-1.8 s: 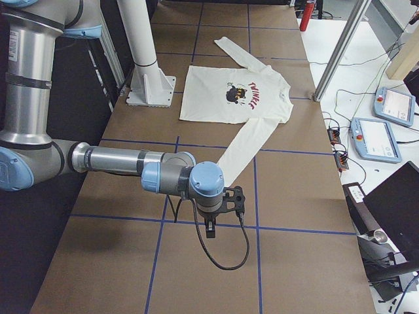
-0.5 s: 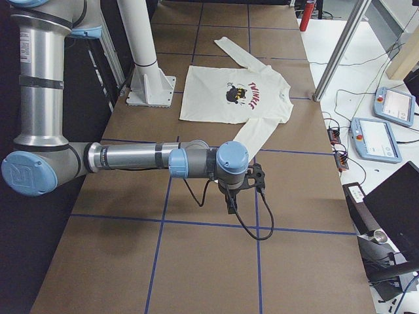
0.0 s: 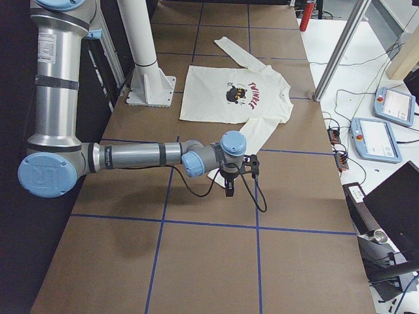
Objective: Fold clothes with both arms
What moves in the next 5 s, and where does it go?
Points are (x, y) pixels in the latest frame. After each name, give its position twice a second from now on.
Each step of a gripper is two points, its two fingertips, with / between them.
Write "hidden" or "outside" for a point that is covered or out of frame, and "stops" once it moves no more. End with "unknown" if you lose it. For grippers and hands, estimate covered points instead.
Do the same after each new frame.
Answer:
cream long-sleeved shirt: (240, 102) (240, 102) (240, 102) (240, 102) (240, 102) (240, 102) (240, 101) (240, 97) (239, 94) (238, 90) (237, 90)
robot's right gripper: (227, 173)/(228, 193) (220, 173)/(222, 191) (217, 170)/(219, 186) (215, 174)/(217, 190) (216, 175)/(218, 186) (219, 177)/(219, 178) (231, 160)/(231, 160) (263, 119)/(263, 119) (275, 76)/(275, 76) (258, 53)/(258, 53) (248, 48)/(248, 49)

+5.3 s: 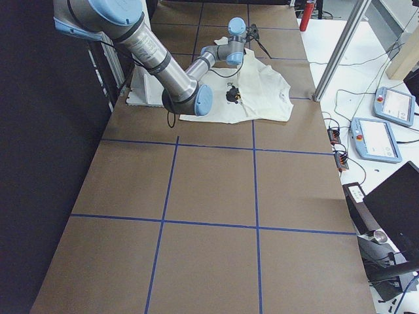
robot's left gripper: (240, 0)/(236, 4) (241, 1)/(237, 4) (243, 2)/(242, 6) (235, 16)/(236, 20) (224, 30)/(228, 34) (222, 34)/(226, 39) (221, 35)/(224, 41) (221, 37)/(223, 42) (222, 39)/(223, 42) (222, 40)/(222, 40) (227, 43)/(227, 43)
robot's right gripper: (242, 48)/(242, 50) (234, 48)/(236, 60) (241, 57)/(242, 69) (256, 81)/(257, 93) (261, 104)/(264, 117) (260, 110)/(263, 124) (260, 110)/(263, 124) (261, 110)/(264, 124) (261, 109)/(265, 124) (262, 110)/(265, 124) (261, 120)/(264, 135)

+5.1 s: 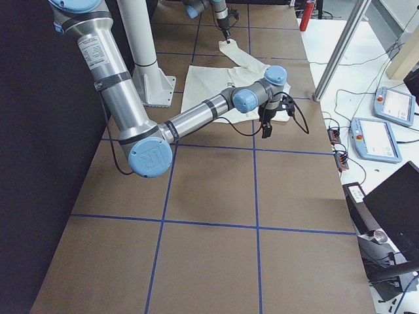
robot's left gripper: (229, 43)/(229, 44) (244, 41)/(244, 41) (253, 62)/(253, 63) (243, 98)/(243, 98) (233, 109)/(237, 112) (234, 97)/(239, 103) (233, 70)/(233, 77) (225, 47)/(222, 54) stops
robot's right gripper: (261, 122)/(264, 138) (257, 138)/(259, 154) (256, 140)/(258, 156) (256, 139)/(259, 156) (256, 140)/(258, 156) (253, 132)/(255, 148) (234, 114)/(233, 129) (207, 104)/(203, 116) (190, 106)/(186, 118) (186, 112)/(182, 123) (185, 113)/(181, 124)

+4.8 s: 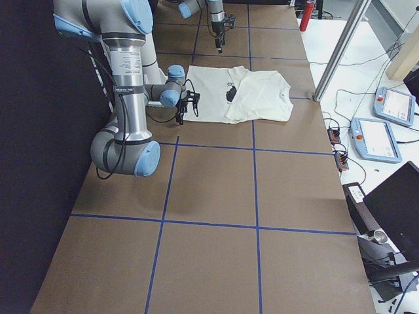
robot's left gripper: (224, 46)/(221, 53) (224, 46)/(221, 53) (224, 45)/(221, 53) (224, 45)/(222, 53) (222, 47)/(220, 54) (198, 59)/(199, 66) (185, 64)/(187, 71) (186, 64)/(188, 72) (188, 65)/(190, 71) (189, 66)/(191, 72) (190, 68)/(190, 71)
robot's right gripper: (186, 113)/(182, 124) (184, 115)/(181, 125) (183, 117)/(181, 123) (182, 119)/(182, 119) (184, 112)/(184, 113) (187, 111)/(187, 111) stops

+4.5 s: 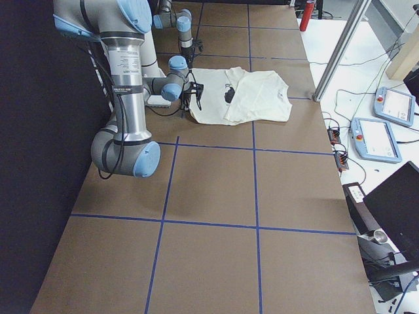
cream long-sleeved shirt: (237, 96) (237, 95) (236, 94) (231, 94) (224, 94) (225, 95) (231, 95) (238, 96) (240, 97) (242, 97) (244, 98)
robot's left gripper: (189, 66)/(191, 72) (189, 68)/(190, 71) (190, 68)/(190, 69) (188, 63)/(188, 63) (175, 56)/(175, 57) (177, 54)/(177, 54) (201, 48)/(201, 48) (221, 48)/(221, 49) (240, 57)/(241, 58) (251, 62)/(251, 62) (253, 63)/(253, 63)
robot's right gripper: (188, 111)/(188, 111) (188, 111)/(188, 111) (189, 110)/(188, 110) (183, 108)/(183, 108) (168, 105)/(168, 106) (179, 103)/(179, 103) (212, 104)/(212, 105) (242, 103)/(242, 103) (265, 106)/(264, 106) (271, 113)/(271, 113) (271, 113)/(271, 113)

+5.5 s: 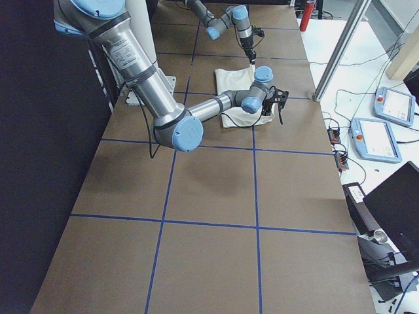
cream long-sleeved shirt: (245, 98) (245, 98) (245, 99) (245, 99) (243, 100) (231, 109) (220, 116) (216, 117) (211, 119) stops
robot's left gripper: (252, 64)/(253, 64) (249, 59)/(254, 63) (239, 54)/(244, 58) (237, 53)/(242, 57) (236, 54)/(241, 58) (234, 54)/(239, 58) (232, 54)/(236, 58) (221, 62)/(225, 66) (211, 74)/(217, 80) (210, 79)/(216, 84) (211, 82)/(216, 86)
robot's right gripper: (269, 113)/(269, 115) (270, 111)/(267, 122) (249, 114)/(245, 127) (233, 117)/(231, 130) (230, 123)/(230, 125) (213, 125)/(213, 126) (177, 124)/(177, 125) (175, 108)/(173, 117) (199, 92)/(197, 108) (203, 91)/(201, 107) (204, 91)/(201, 107)

